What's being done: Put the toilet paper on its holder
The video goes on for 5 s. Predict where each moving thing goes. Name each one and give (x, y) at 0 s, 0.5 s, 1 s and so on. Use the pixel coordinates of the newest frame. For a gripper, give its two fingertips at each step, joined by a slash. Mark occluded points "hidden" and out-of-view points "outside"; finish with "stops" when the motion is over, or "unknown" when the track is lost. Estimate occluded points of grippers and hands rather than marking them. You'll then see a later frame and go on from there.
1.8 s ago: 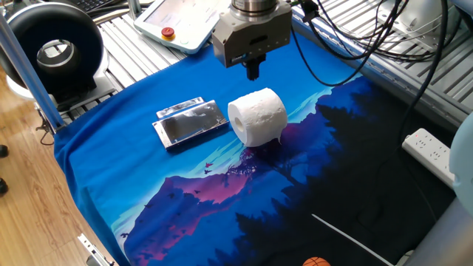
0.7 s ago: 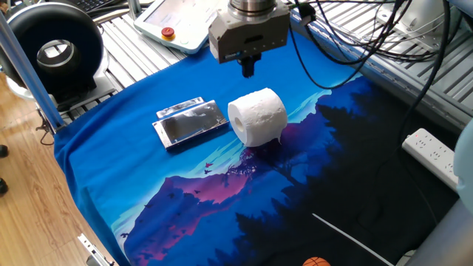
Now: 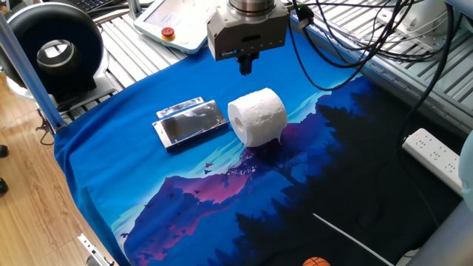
gripper: (247, 74)/(250, 73) (248, 73)/(251, 72) (250, 73)/(253, 73) (251, 71)/(254, 70) (250, 68)/(253, 67) (245, 67)/(248, 66) (233, 73)/(248, 68) (214, 86)/(254, 74) (218, 86)/(257, 75) (224, 97)/(263, 86) (231, 100)/(270, 87)

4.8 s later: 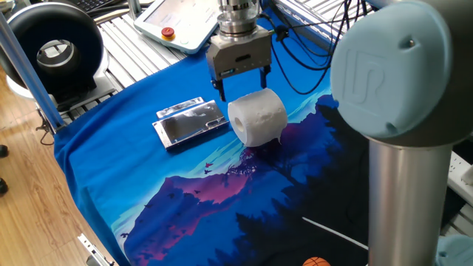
gripper: (226, 101)/(266, 89) (233, 99)/(272, 85) (230, 98)/(270, 86) (230, 101)/(271, 89) (236, 102)/(276, 89) (236, 104)/(275, 91) (233, 103)/(273, 92) (229, 104)/(269, 95) stops

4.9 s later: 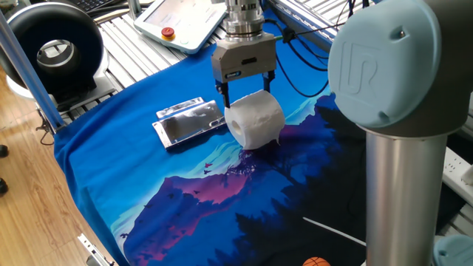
gripper: (230, 107)/(269, 97) (230, 107)/(269, 96) (226, 107)/(265, 96) (223, 108)/(262, 97) (225, 110)/(263, 98) (226, 113)/(264, 100) (231, 115)/(260, 105) (235, 114)/(258, 106) (241, 111)/(249, 108) (247, 109)/(249, 108) (250, 107)/(252, 106)

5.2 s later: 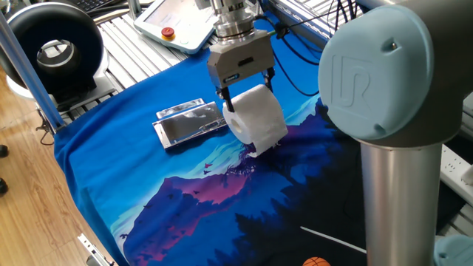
white toilet paper roll: (254, 117) (255, 115) (253, 114) (252, 113) (252, 112) (252, 110) (254, 106) (254, 105) (253, 108) stops
gripper: (253, 104)/(256, 103) (253, 103)/(256, 102) (239, 110)/(260, 101) (249, 106)/(252, 104) (249, 102)/(251, 101) (250, 100)/(252, 99) (256, 94)/(258, 93) (257, 88)/(259, 87) (250, 82)/(252, 81) (245, 83)/(263, 75) (232, 89)/(265, 74)

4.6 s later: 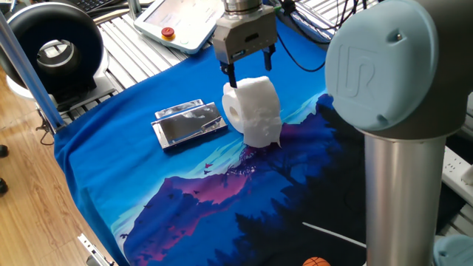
gripper: (244, 84)/(265, 75) (232, 89)/(265, 74) (234, 91)/(268, 75) (233, 91)/(268, 76) (230, 90)/(265, 77) (237, 86)/(264, 76) (234, 87)/(261, 77) (227, 88)/(262, 75) stops

